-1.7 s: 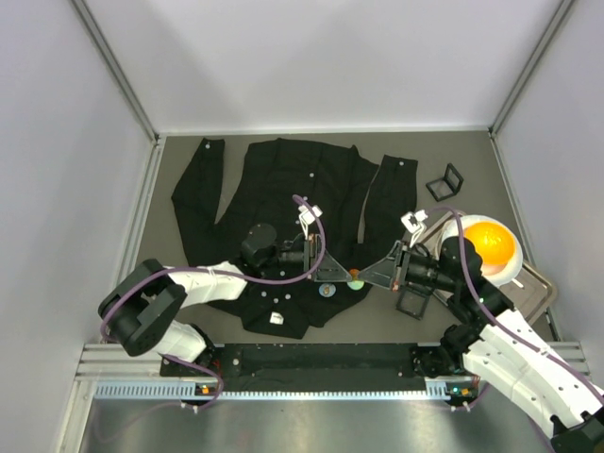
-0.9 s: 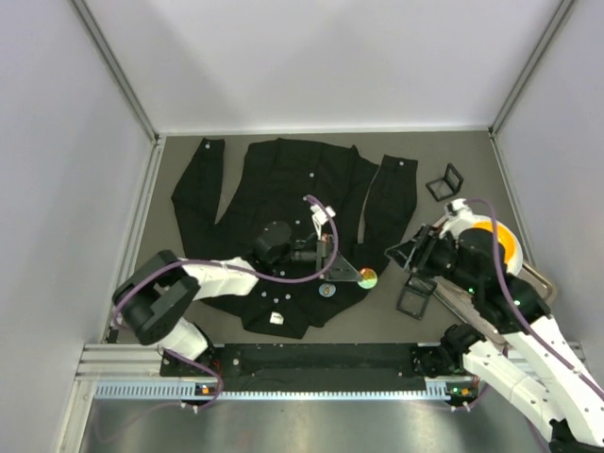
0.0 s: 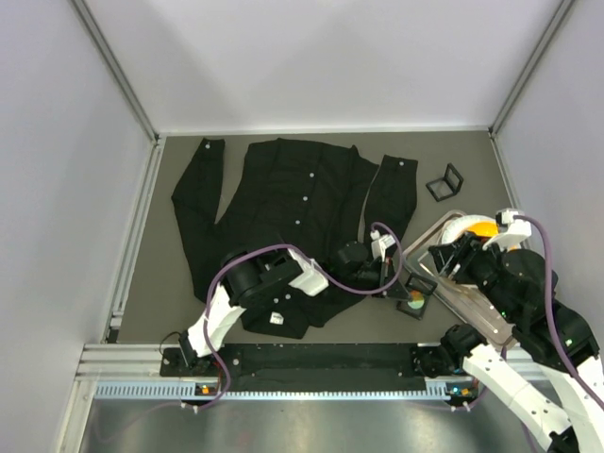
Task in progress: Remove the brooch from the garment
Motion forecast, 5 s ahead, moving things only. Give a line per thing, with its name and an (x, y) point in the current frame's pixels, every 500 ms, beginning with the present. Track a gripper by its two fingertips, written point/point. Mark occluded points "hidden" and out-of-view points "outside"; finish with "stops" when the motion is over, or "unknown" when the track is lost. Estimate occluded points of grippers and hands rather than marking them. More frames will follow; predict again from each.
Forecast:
left gripper: (412, 297)/(412, 300) (412, 299)/(411, 302) (412, 301)/(411, 304) (413, 299)/(407, 304) (400, 288)/(391, 293) (350, 283)/(343, 288) (320, 282)/(314, 288) (319, 285)/(313, 292) stops
right gripper: (428, 247)/(439, 273) (428, 248)/(440, 274) (428, 249)/(440, 275) (426, 252)/(437, 278) (418, 255)/(429, 278) (370, 273)/(383, 288) (334, 287)/(346, 295) (328, 288)/(339, 295) (325, 288)/(336, 295) (320, 285)/(329, 290) (319, 285)/(326, 289)

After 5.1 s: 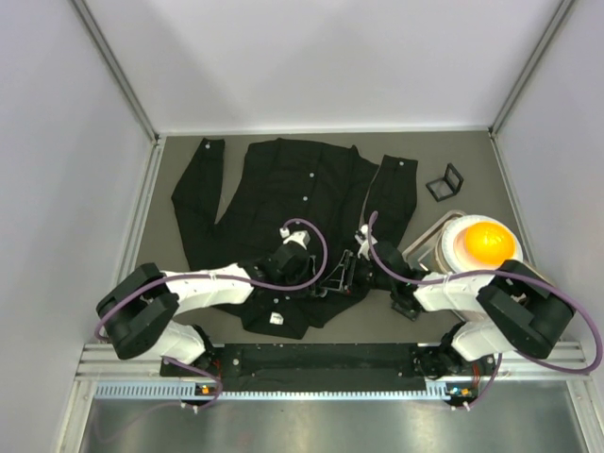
left gripper: (323, 288)/(317, 296) (314, 285)/(304, 294) (319, 284)/(312, 293) (326, 286)/(319, 296) (340, 288)/(333, 298) (342, 289)/(333, 298) (338, 292)/(329, 301) (337, 291)/(328, 299) (332, 291)/(323, 298) (326, 290)/(318, 298) (321, 291)/(314, 300)
right gripper: (319, 285)/(326, 290) (316, 287)/(321, 291) (315, 276)/(319, 282) (322, 269)/(329, 280) (342, 264)/(349, 276) (347, 269)/(357, 282) (340, 279)/(351, 288) (339, 279)/(349, 288) (335, 285)/(345, 292) (329, 283)/(336, 289) (326, 283)/(330, 287)

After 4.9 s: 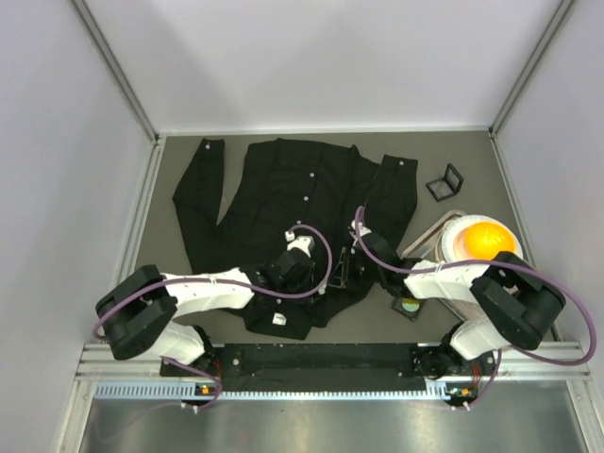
left gripper: (321, 291)/(314, 300) (321, 292)/(313, 300) (318, 284)/(309, 290) (320, 278)/(308, 283) (321, 282)/(310, 288) (325, 291)/(320, 295) (327, 296)/(321, 299) stops

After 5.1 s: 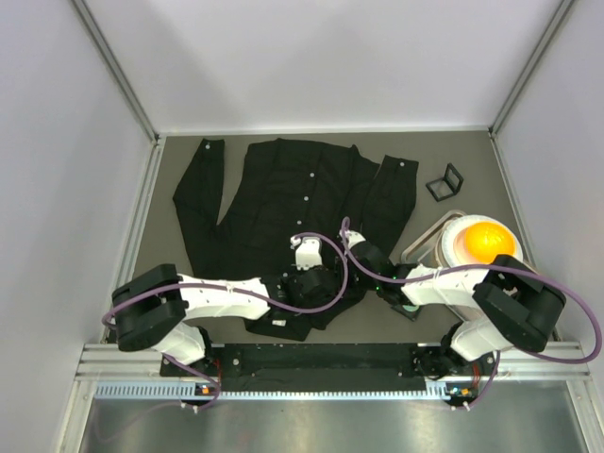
blue round brooch with white back: hidden hidden hidden hidden (332, 301) (333, 306) (336, 297) (342, 281) (348, 265) (352, 258) (353, 257)
left gripper: (326, 297)/(320, 300) (327, 297)/(321, 300) (328, 297)/(322, 300) (330, 298)/(324, 301) (334, 300)/(328, 302) (336, 303)/(330, 305) (337, 293)/(333, 296) (341, 276)/(338, 279) (345, 260)/(344, 263) (348, 252)/(347, 256) (348, 252)/(347, 255)
right gripper: (327, 290)/(331, 294) (329, 291)/(334, 296) (331, 293)/(337, 298) (333, 295)/(341, 301) (337, 298)/(348, 305) (339, 294)/(349, 300) (343, 287)/(348, 294) (349, 280)/(348, 289) (354, 274)/(348, 284) (356, 265)/(348, 276) (355, 256)/(347, 265)

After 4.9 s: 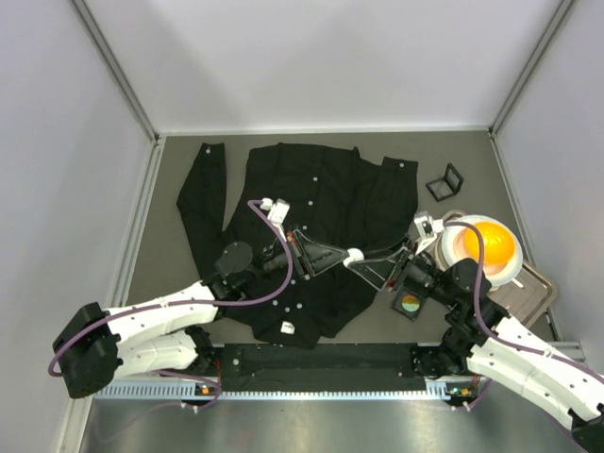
blue round brooch with white back: (353, 258) (351, 254) (350, 252) (351, 254) (349, 257) (348, 266) (344, 260) (337, 244) (329, 249) stops
left gripper: (348, 252)/(347, 256) (346, 249)/(345, 252) (345, 247)/(344, 251) (346, 249)/(344, 253) (345, 251)/(344, 255) (344, 261)/(342, 265) (340, 256)/(339, 259) (334, 239)/(332, 243) (325, 244)/(323, 248) stops
right gripper: (355, 257)/(347, 265) (353, 254)/(346, 261) (352, 253)/(344, 258) (351, 253)/(344, 258) (350, 255)/(344, 259) (353, 265)/(348, 270) (357, 265)/(350, 274) (358, 255)/(347, 272) (347, 247)/(337, 265) (336, 251)/(329, 263) (333, 254)/(329, 260)

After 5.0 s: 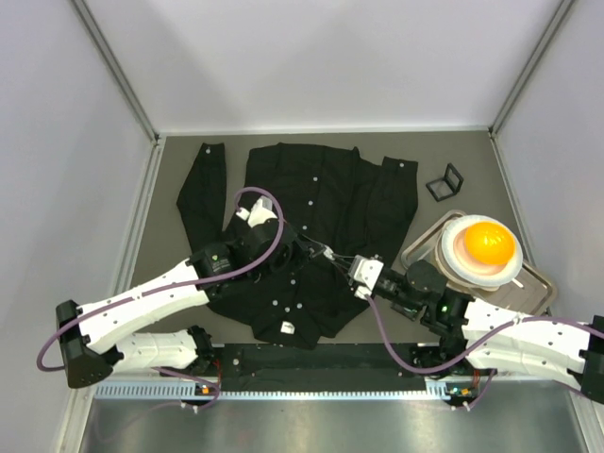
blue round brooch with white back: (328, 252) (339, 244) (366, 222) (355, 247) (355, 253) (355, 255) (354, 253) (349, 247) (352, 243) (354, 239) (355, 237)
left gripper: (326, 247)/(324, 251) (336, 240)/(333, 244) (337, 239)/(335, 243) (348, 256)/(347, 260) (350, 255)/(349, 259) (350, 253)/(349, 258) (350, 250)/(349, 255) (345, 246)/(344, 249) (348, 241)/(347, 245) (350, 237)/(349, 241) (351, 235)/(350, 239)
right gripper: (333, 254)/(329, 260) (341, 244)/(338, 247) (370, 223)/(368, 228) (361, 248)/(360, 251) (362, 254)/(360, 258) (362, 256)/(360, 259) (362, 257)/(360, 261) (359, 255)/(358, 260) (359, 247)/(357, 251) (358, 241)/(357, 245) (358, 241)/(356, 245)

